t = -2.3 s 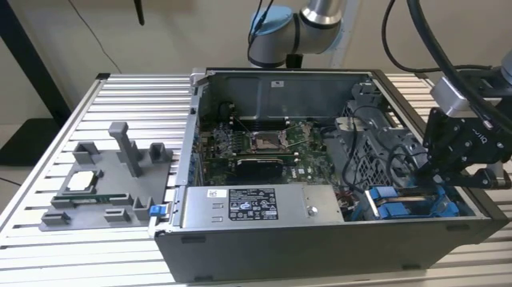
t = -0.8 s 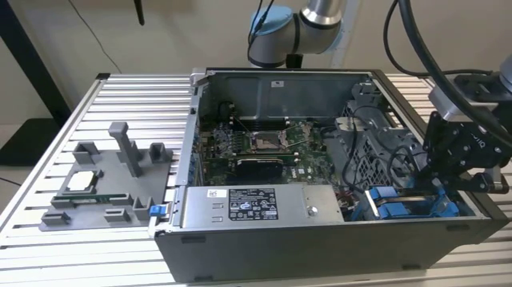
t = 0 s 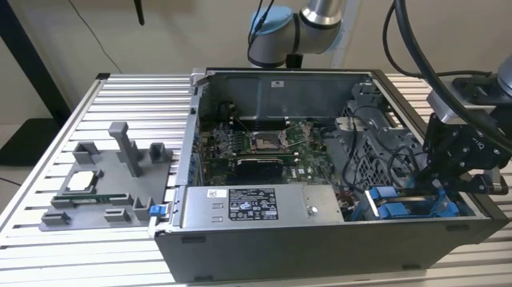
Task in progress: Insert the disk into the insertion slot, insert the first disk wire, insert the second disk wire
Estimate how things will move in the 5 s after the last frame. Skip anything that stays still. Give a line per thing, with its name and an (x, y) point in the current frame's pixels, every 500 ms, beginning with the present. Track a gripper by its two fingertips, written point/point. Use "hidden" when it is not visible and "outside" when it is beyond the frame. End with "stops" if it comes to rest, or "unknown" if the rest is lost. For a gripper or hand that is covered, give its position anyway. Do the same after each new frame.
gripper: (424, 186)/(424, 186) (422, 186)/(422, 186) (413, 161)/(440, 210) (417, 154)/(444, 204) (421, 147)/(450, 198) (426, 144)/(455, 194) (430, 139)/(457, 190) (434, 134)/(459, 185) (433, 128)/(455, 179) (439, 130)/(462, 181) (444, 159)/(444, 159)

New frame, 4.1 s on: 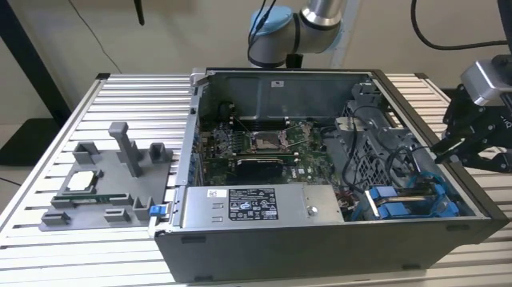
thin black disk wire: (407, 152) (406, 151) (406, 150) (405, 149) (403, 149) (401, 150) (398, 151) (396, 152) stops
gripper: (434, 128)/(456, 179) (440, 130)/(463, 182) (444, 159)/(444, 159) (443, 160)/(443, 160) (437, 152)/(437, 152) (432, 147)/(432, 147) (423, 150)/(423, 150) (420, 156)/(420, 156) (420, 165)/(420, 165) (415, 169)/(415, 169) (412, 171)/(412, 171)

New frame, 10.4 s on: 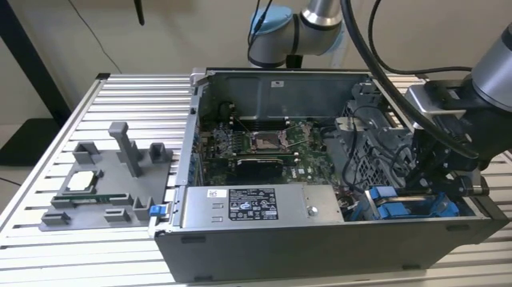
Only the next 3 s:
gripper: (414, 185)/(414, 185) (413, 186)/(413, 186) (405, 158)/(429, 209) (411, 149)/(437, 200) (416, 140)/(444, 192) (421, 133)/(450, 185) (422, 132)/(451, 184)

